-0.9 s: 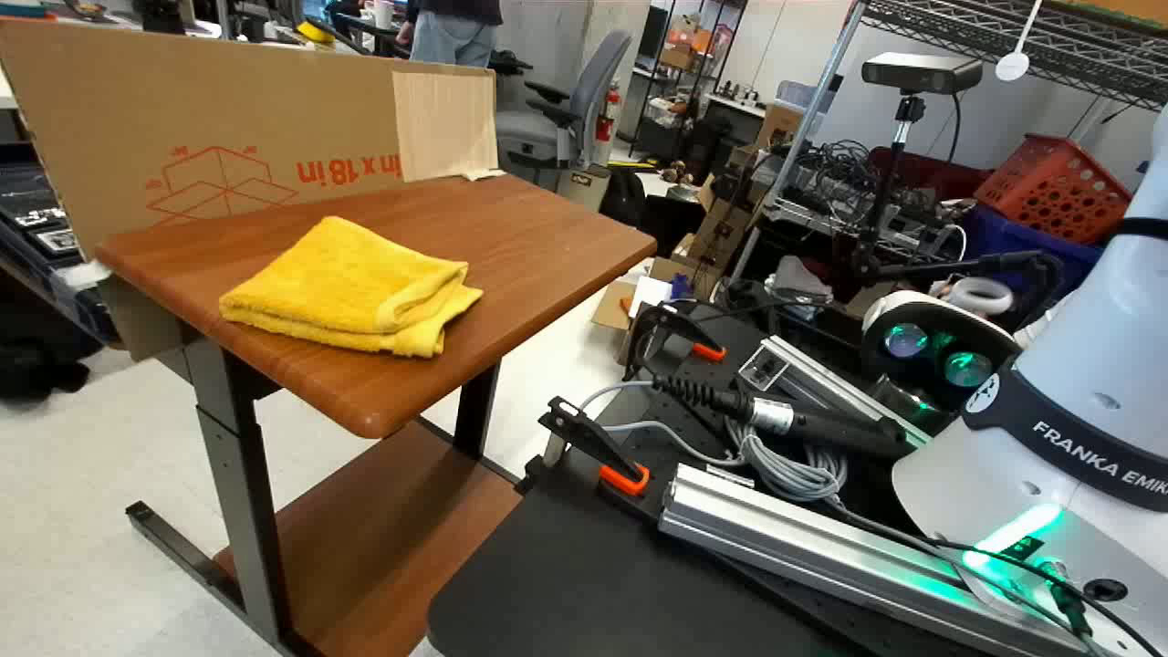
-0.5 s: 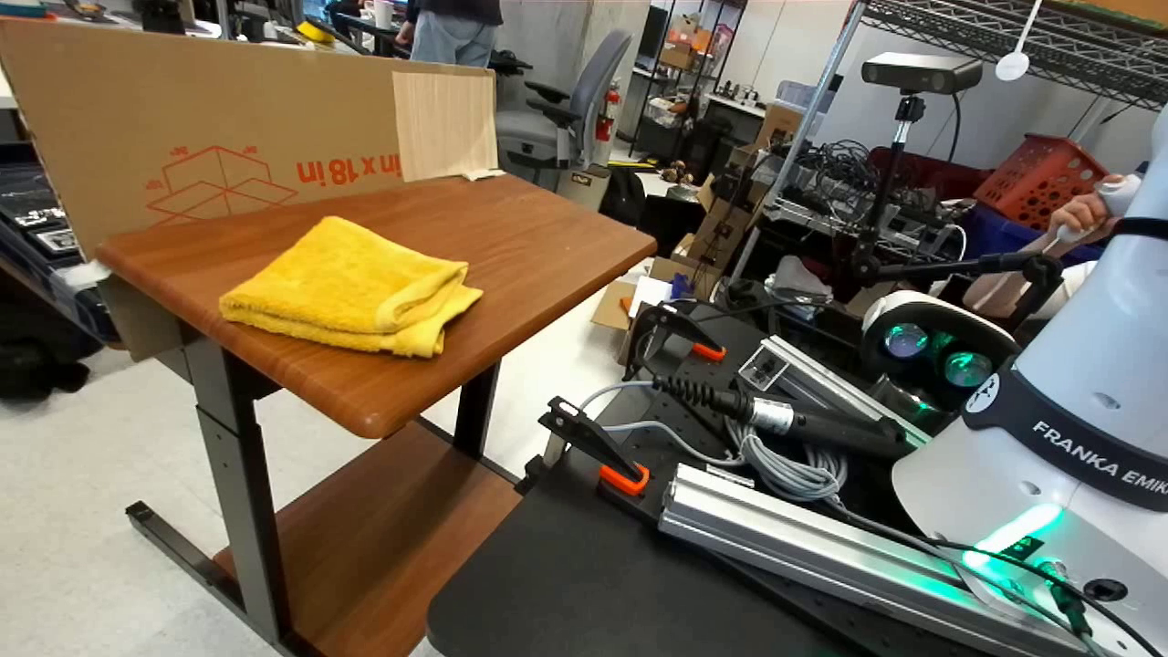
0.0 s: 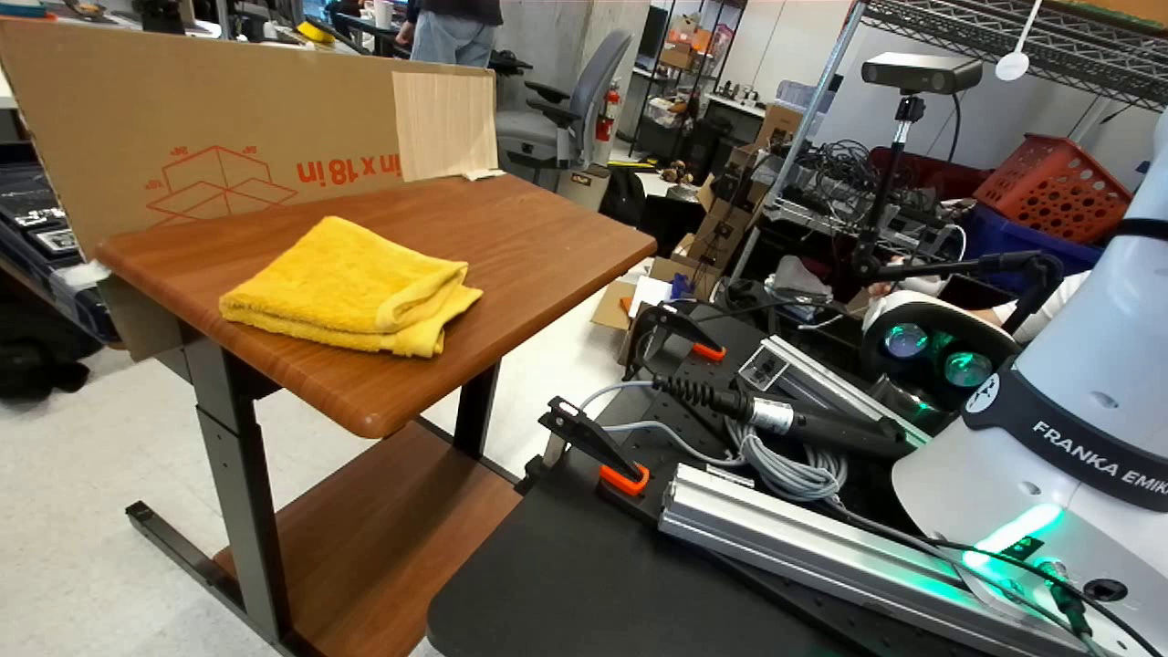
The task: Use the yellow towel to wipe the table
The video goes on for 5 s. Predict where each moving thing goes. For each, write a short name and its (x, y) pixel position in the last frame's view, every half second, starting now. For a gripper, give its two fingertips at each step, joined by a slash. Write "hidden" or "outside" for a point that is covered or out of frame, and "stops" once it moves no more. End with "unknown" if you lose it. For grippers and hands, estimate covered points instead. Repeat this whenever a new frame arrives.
yellow towel: (350, 288) (350, 288) (350, 288) (350, 288) (355, 290) (360, 290) (398, 276) (461, 245) (488, 219) (494, 202) (499, 199)
gripper: outside (530, 27)/outside (492, 87)/(386, 57) (441, 172)/(332, 150) (453, 264)/(363, 258) (463, 288)/(378, 288) (486, 282)/(409, 281) (534, 260)/(474, 255) (545, 241)/(501, 233) (536, 226)/(505, 219) (536, 220)/(510, 215)

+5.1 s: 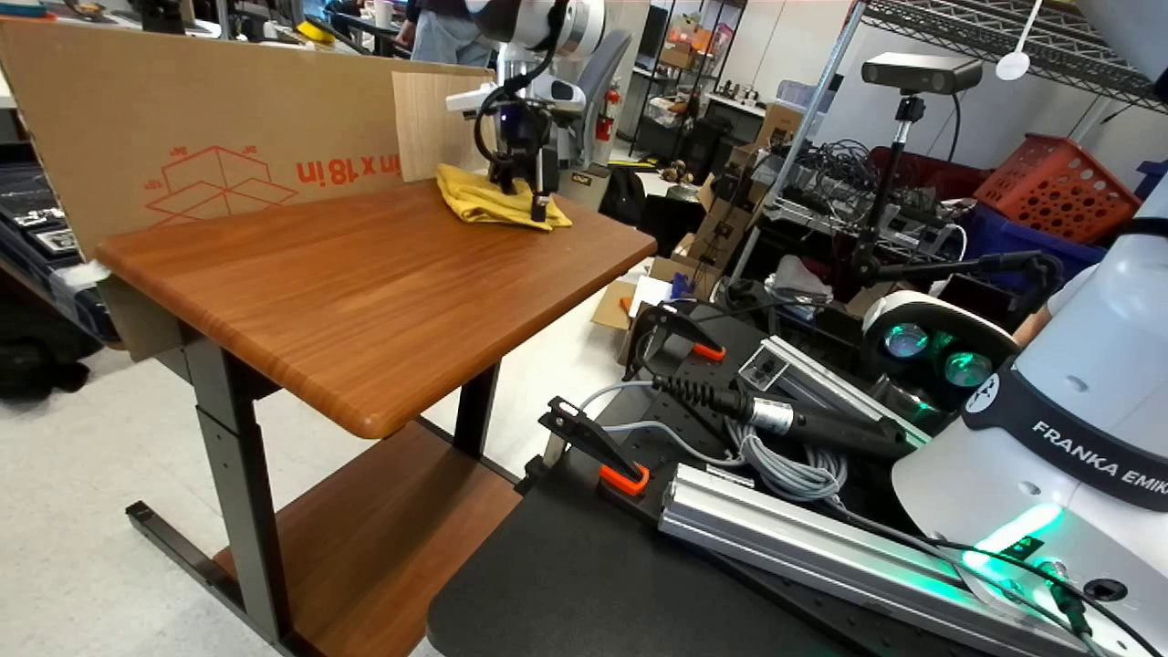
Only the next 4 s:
yellow towel: (500, 199) (510, 223) (491, 259) (330, 293) (304, 262) (369, 230) (469, 211) (517, 219) (506, 229)
gripper: (539, 221)/(510, 216) (564, 235)/(520, 237) (562, 257)/(503, 267) (438, 292)/(357, 302) (377, 272)/(299, 272) (446, 242)/(385, 238) (531, 226)/(485, 222) (577, 231)/(534, 231) (566, 224)/(511, 225)

